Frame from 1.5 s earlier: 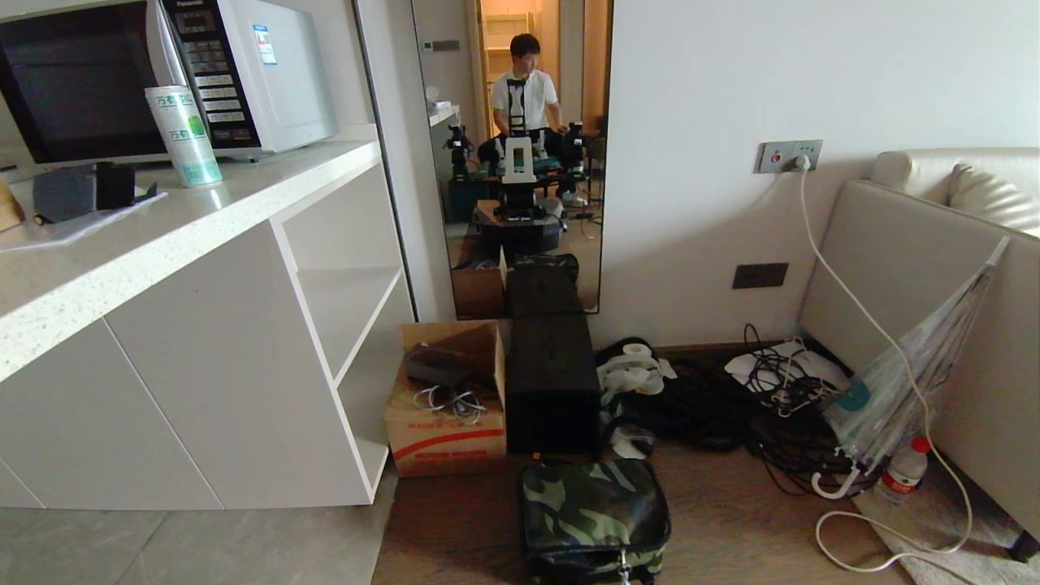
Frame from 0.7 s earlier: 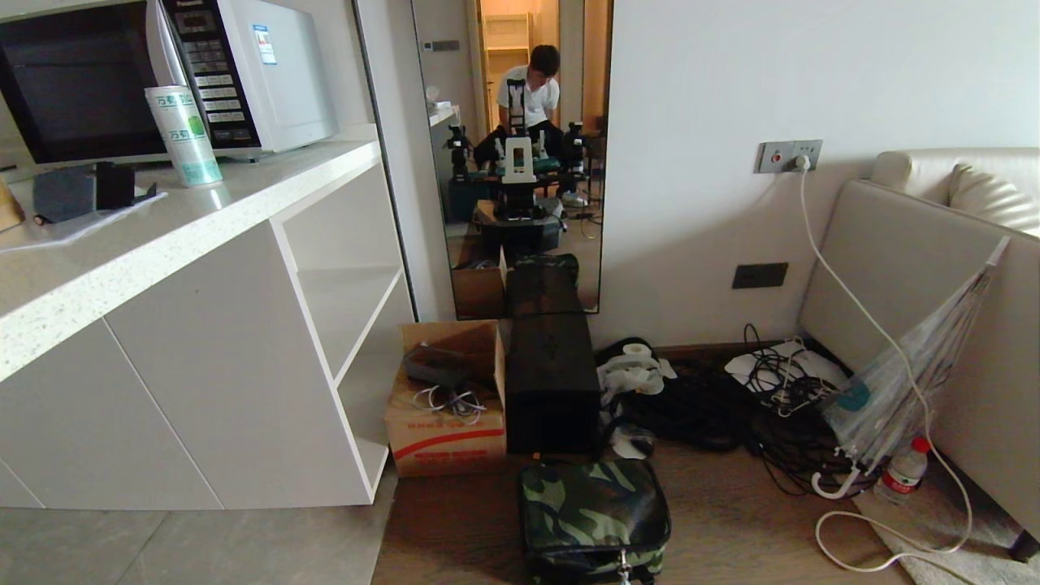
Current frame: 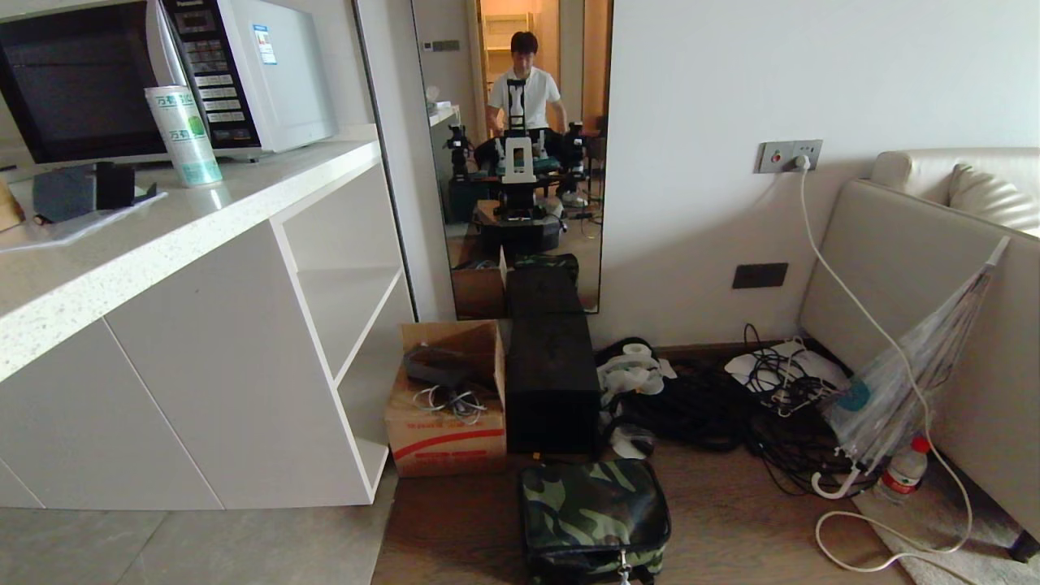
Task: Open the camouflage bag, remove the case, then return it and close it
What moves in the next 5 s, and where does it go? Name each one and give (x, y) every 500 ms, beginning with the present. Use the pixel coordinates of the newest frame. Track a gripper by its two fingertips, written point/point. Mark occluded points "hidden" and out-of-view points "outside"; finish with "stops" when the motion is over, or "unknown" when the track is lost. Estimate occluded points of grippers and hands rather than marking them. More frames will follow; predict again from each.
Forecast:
camouflage bag: (593, 520) (593, 520) (593, 520) (593, 510) (594, 486) (595, 462) (596, 439) (598, 416) (601, 396) (605, 377) (610, 360)

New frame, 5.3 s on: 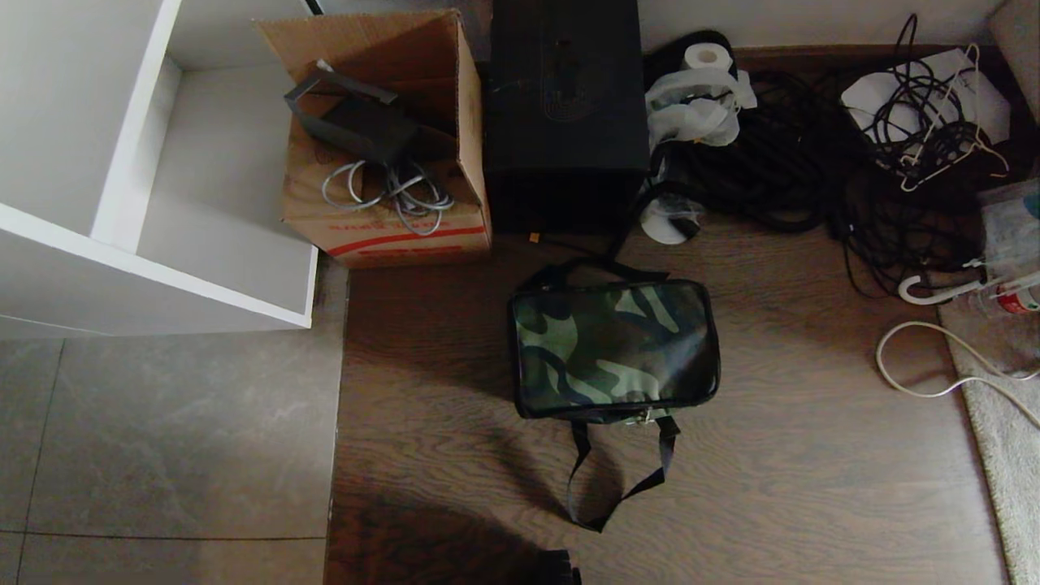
camouflage bag: (613, 351) (616, 337) (619, 324) (621, 308) stops
robot's right gripper: outside outside outside outside outside outside outside (789, 444)/(790, 444) (669, 405)/(671, 405) (641, 423)/(673, 420) (647, 440)/(692, 426)

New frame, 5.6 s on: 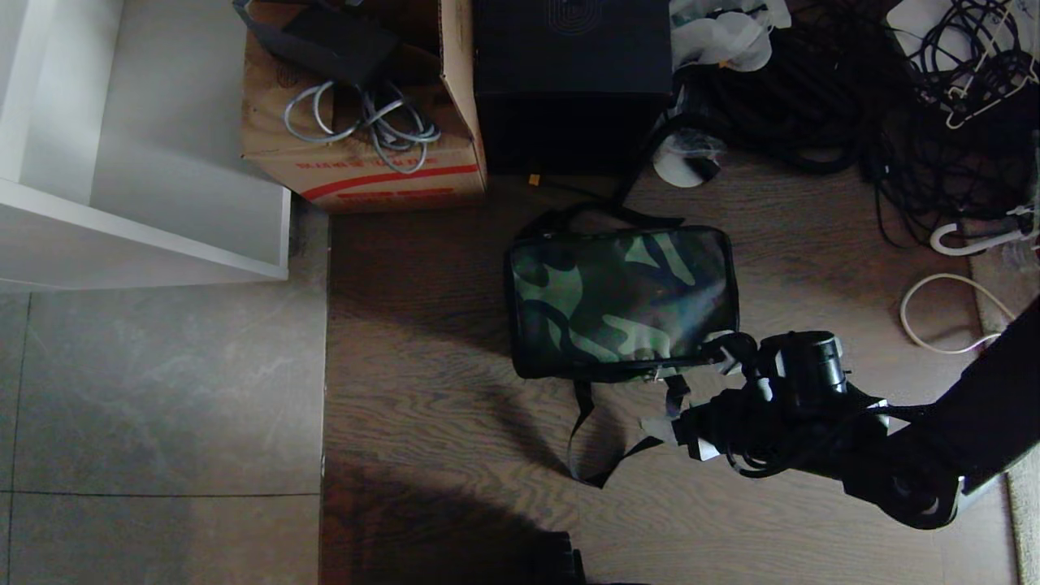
robot's right gripper: (636, 423)/(687, 403) (611, 408)/(663, 389) (603, 400)/(654, 383) (612, 400)/(663, 381) (614, 388)/(657, 372) (637, 388)/(638, 388) (648, 390)/(649, 390) (671, 390)/(672, 390) (682, 378)/(683, 378) (698, 368)/(699, 368) (711, 366)/(712, 366)

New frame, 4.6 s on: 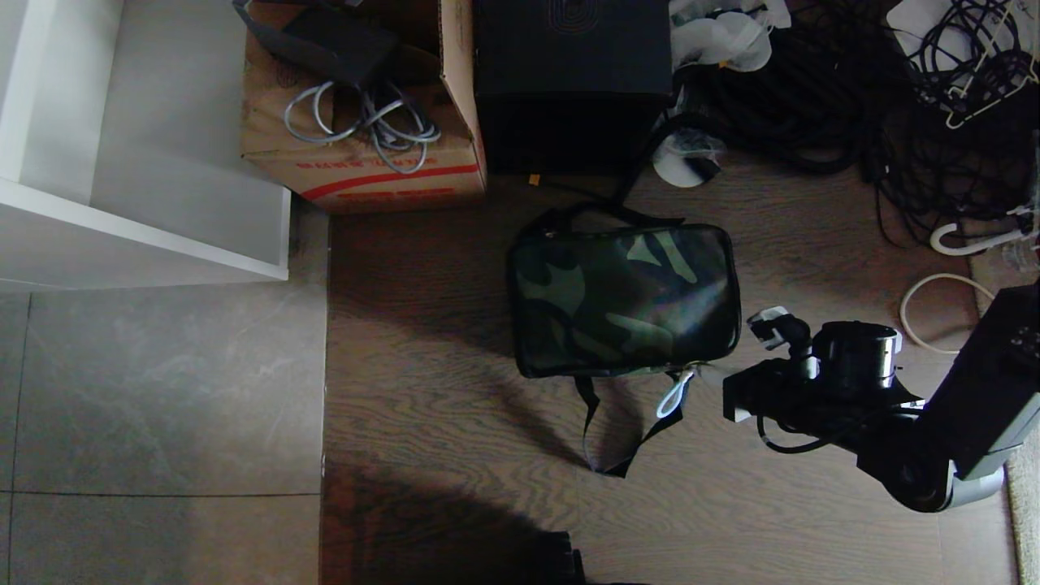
robot's right gripper: (701, 367)/(702, 367) (712, 366)/(713, 365) (731, 365)/(732, 364) (752, 364)/(753, 363) (769, 355)/(770, 355) (774, 341)/(775, 340) (769, 319)/(770, 319) (758, 298)/(759, 298) (757, 285)/(758, 285) (756, 263)/(757, 263) (740, 251)/(741, 251)

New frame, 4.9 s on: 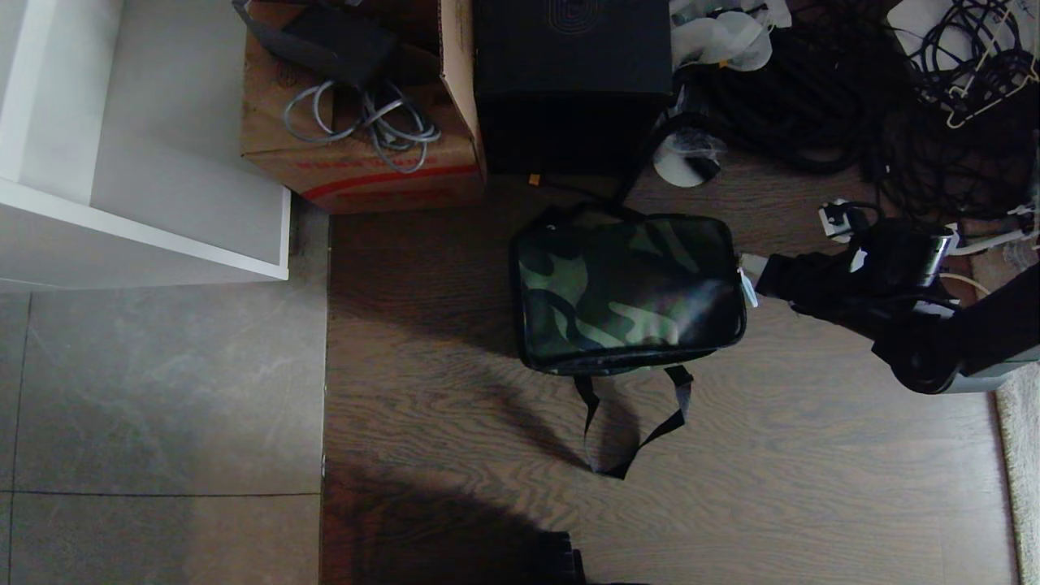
robot's right gripper: (742, 251)/(744, 251) (731, 236)/(732, 236) (735, 222)/(736, 222) (734, 206)/(735, 206) (734, 193)/(735, 193) (733, 183)/(734, 183) (727, 183)/(730, 184) (727, 201)/(752, 211) (726, 240)/(751, 269) (701, 259)/(727, 296) (687, 261)/(714, 301)

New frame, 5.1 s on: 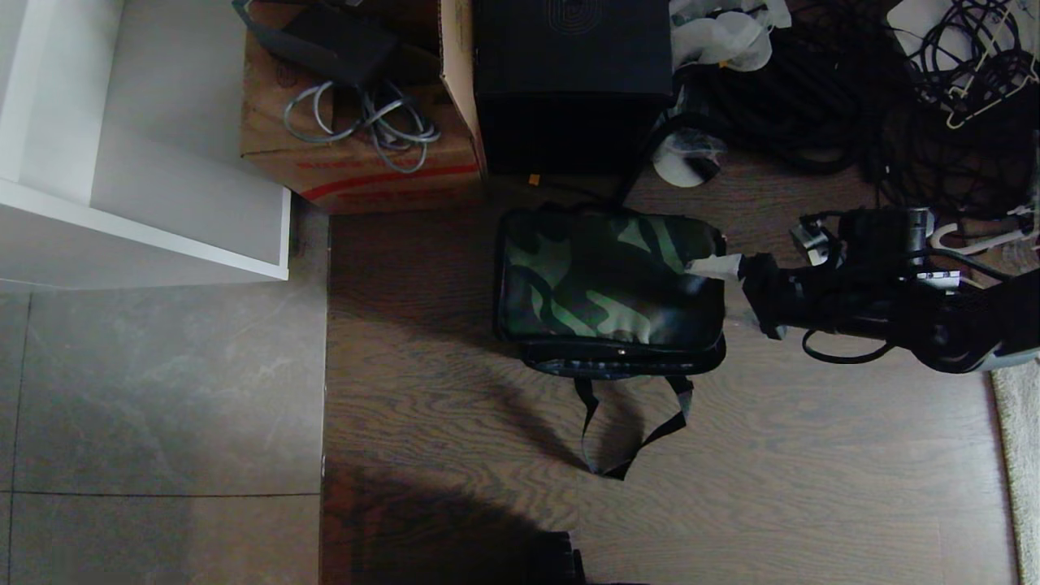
camouflage bag: (613, 292) (611, 292) (613, 291) (613, 291) (611, 290) (614, 288) (618, 286) (618, 284) (618, 282) (618, 276) (619, 266)
robot's right gripper: (687, 265)/(714, 305) (670, 292)/(702, 335) (665, 286)/(696, 330) (666, 280)/(696, 322) (675, 290)/(691, 312) (685, 294)/(686, 296) (696, 252)/(697, 254) (700, 223)/(700, 226) (705, 196)/(705, 199) (707, 179)/(707, 182) (706, 158)/(707, 188)

